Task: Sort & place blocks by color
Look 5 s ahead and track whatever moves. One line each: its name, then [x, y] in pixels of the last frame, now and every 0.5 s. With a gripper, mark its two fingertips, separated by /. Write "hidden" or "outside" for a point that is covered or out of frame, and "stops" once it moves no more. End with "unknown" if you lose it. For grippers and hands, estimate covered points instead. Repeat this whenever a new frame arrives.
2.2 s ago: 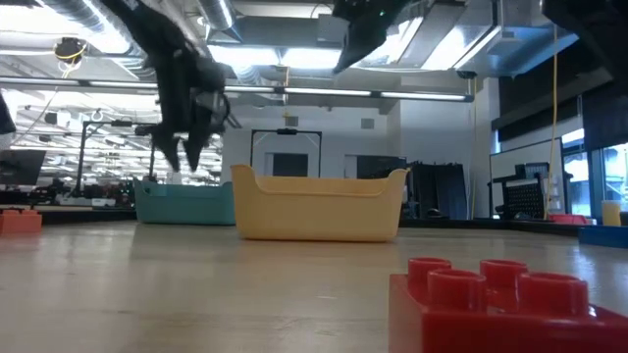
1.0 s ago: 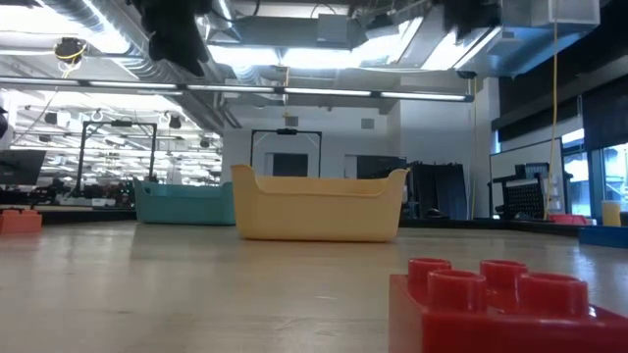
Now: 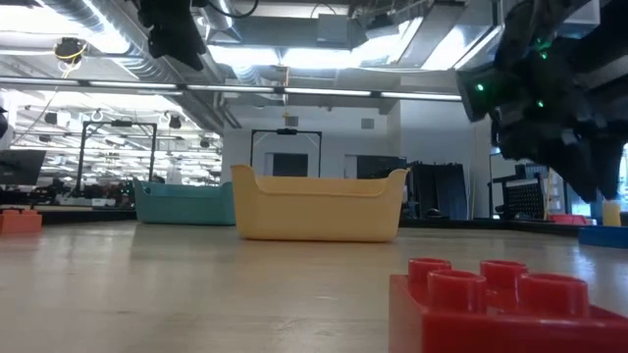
blue block: [610, 236] [610, 236] [610, 236] [610, 236] [610, 236] [602, 236] [552, 235] [489, 233] [496, 233] stops
robot's right gripper: [592, 199]/[612, 196] [602, 213]/[618, 210] [595, 214]/[612, 212] [609, 230]/outside [611, 241]/outside [613, 241]/outside [539, 232]/[554, 235] [485, 220]/[498, 227] [478, 187]/[486, 192] [460, 122]/[463, 124] [475, 120]/[480, 124]

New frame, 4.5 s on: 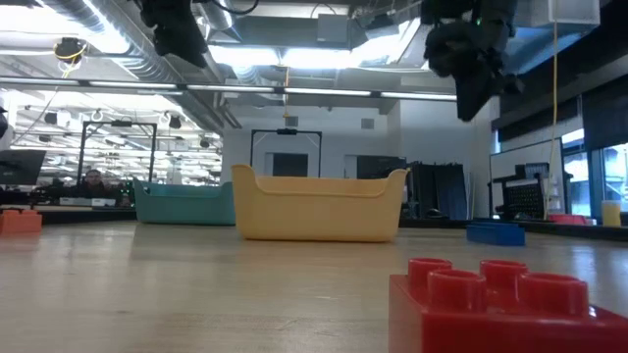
blue block: [496, 233] [496, 233] [496, 233] [496, 233] [496, 233] [493, 233] [493, 233] [498, 223] [455, 162] [378, 72] [358, 94]
robot's left gripper: [207, 65]/[207, 51] [209, 62]/[210, 48] [210, 62]/[210, 48] [209, 63]/[210, 49] [209, 63]/[210, 49] [209, 63]/[210, 49] [209, 63]/[210, 49] [209, 63]/[210, 49] [209, 62]/[210, 48] [242, 48]/[236, 41] [291, 26]/[292, 5]
robot's right gripper: [460, 122]/[463, 124] [475, 120]/[480, 124] [464, 135]/[476, 141] [464, 167]/[488, 170] [478, 201]/[502, 199] [479, 243]/[504, 243] [491, 253]/[508, 252] [491, 244]/[505, 243] [480, 192]/[493, 197] [374, 77]/[379, 89] [358, 103]/[362, 102]

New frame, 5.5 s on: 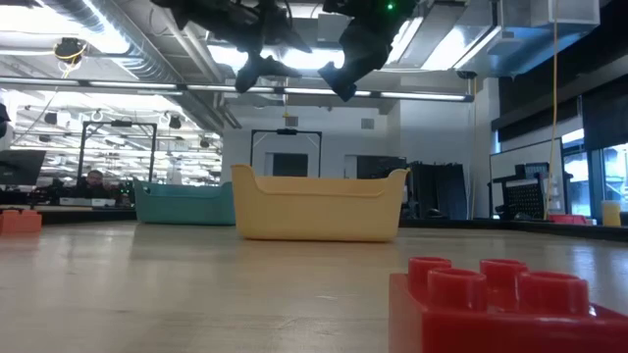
blue block: [337, 81] [336, 81] [334, 80] [332, 79] [333, 79] [321, 86] [306, 87] hidden hidden hidden hidden
robot's left gripper: [301, 75]/[310, 53] [306, 71]/[315, 50] [323, 81]/[331, 59] [329, 85]/[338, 63] [332, 84]/[336, 75] [330, 87]/[334, 78] [293, 83]/[297, 75] [184, 40]/[186, 30] outside outside outside
robot's right gripper: [335, 90]/[338, 86] [334, 91]/[337, 86] [336, 92]/[338, 88] [330, 88]/[333, 85] [331, 88]/[334, 85] [328, 88]/[333, 82] [337, 50]/[342, 48] [347, 28]/[352, 28] [347, 28]/[353, 28] stops

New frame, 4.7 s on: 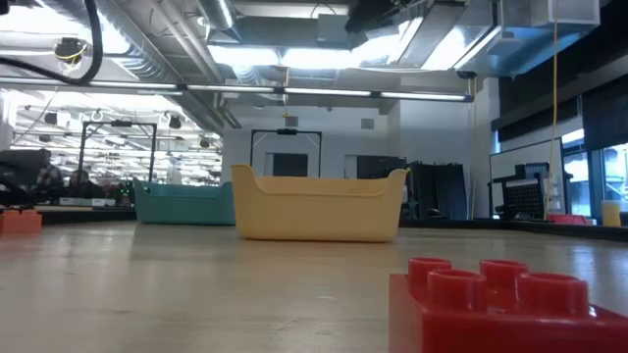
robot's left gripper: outside outside outside outside outside [26, 123]/[46, 123] [21, 167]/[43, 170] [34, 183]/[64, 188] [15, 200]/[44, 211] [11, 204]/[39, 215] [19, 216]/[47, 225]
robot's right gripper: [347, 30]/[354, 31] [347, 32]/[354, 33] [347, 32]/[354, 33] [348, 27]/[356, 29] [353, 26]/[361, 35] [362, 46]/[369, 55] stops

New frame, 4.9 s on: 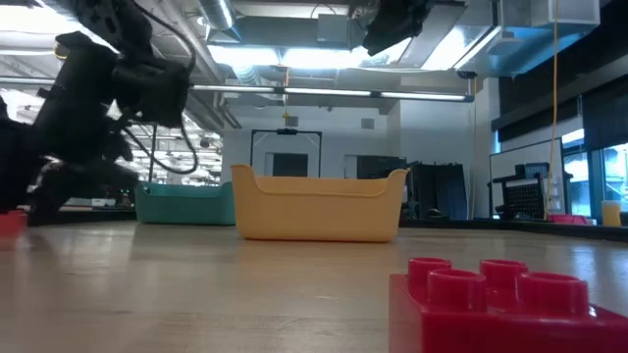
orange block: [7, 224] [105, 226] [113, 226] [113, 226] [113, 226] [113, 226] [122, 223] [132, 221] [150, 219] [167, 226] [165, 226]
robot's left gripper: [4, 216]/[32, 226] [110, 216]/[134, 217] [136, 168]/[141, 167] [120, 196]/[106, 195] [131, 200]/[120, 200] [127, 200]/[115, 200] [118, 216]/[101, 218] [136, 216]/[119, 219] [151, 215]/[135, 217] [169, 224]/[154, 226] [162, 234]/[150, 235]

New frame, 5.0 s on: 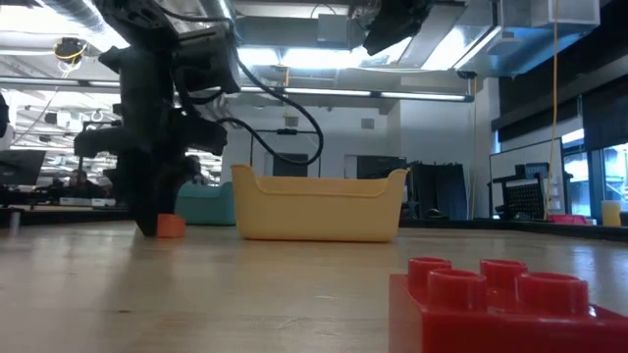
orange block: [165, 226] [210, 169] [255, 112] hidden hidden hidden hidden hidden hidden hidden hidden
robot's left gripper: [162, 234]/[150, 235] [186, 177]/[179, 175] [253, 122]/[251, 117] [285, 168]/[285, 164] [284, 212]/[284, 210] [283, 218]/[283, 216] [307, 170]/[309, 168] [290, 104]/[292, 95] [226, 10]/outside outside outside
robot's right gripper: [365, 49]/[368, 54] [367, 51]/[370, 56] [380, 49]/[377, 59] [382, 50]/[379, 59] [382, 50]/[378, 59] [382, 50]/[378, 59] [387, 39]/[383, 50] [474, 32]/[466, 46] [512, 5]/[501, 27] outside/[508, 14] outside

